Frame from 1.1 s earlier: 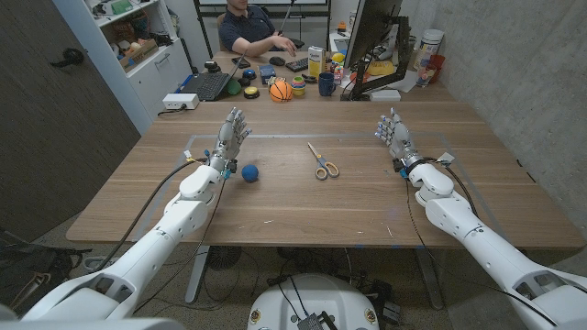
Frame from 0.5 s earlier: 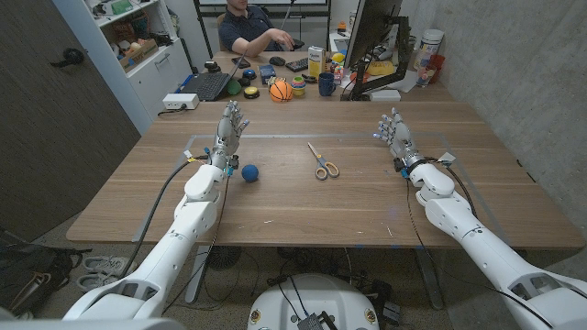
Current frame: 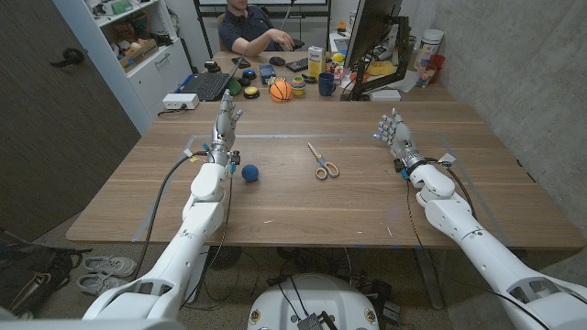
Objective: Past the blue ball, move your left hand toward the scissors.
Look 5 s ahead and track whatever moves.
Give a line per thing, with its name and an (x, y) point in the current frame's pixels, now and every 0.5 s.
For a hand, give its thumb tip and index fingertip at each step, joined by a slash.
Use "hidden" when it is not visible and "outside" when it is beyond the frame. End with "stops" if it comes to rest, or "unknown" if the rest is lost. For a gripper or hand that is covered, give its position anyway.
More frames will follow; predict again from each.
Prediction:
left robot hand: (241, 111)/(228, 91) (244, 92)/(233, 74) (254, 73)/(243, 57) (273, 70)/(259, 46) (293, 73)/(282, 43) (306, 86)/(301, 52) (316, 100)/(317, 66) (325, 115)/(329, 82) (330, 129)/(334, 98) (332, 140)/(337, 111) (329, 149)/(337, 124)
human hand on the left: (285, 43)/(293, 46) (285, 43)/(293, 45) (278, 36)/(286, 37) (247, 9)/(251, 6) stops

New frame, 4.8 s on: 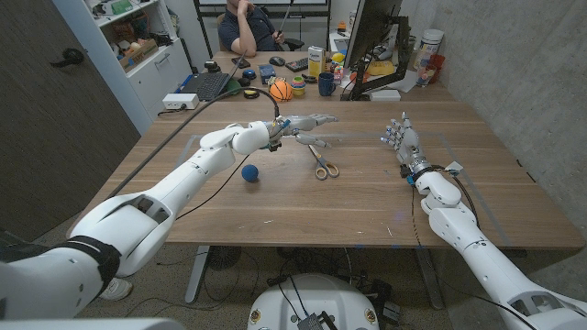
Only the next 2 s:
left robot hand: (330, 146)/(338, 119) (327, 154)/(337, 130) (325, 161)/(337, 138) stops
human hand on the left: (244, 6)/(249, 3) (244, 6)/(249, 3) (245, 6)/(251, 3) (265, 15)/(272, 14) (288, 52)/(296, 54)

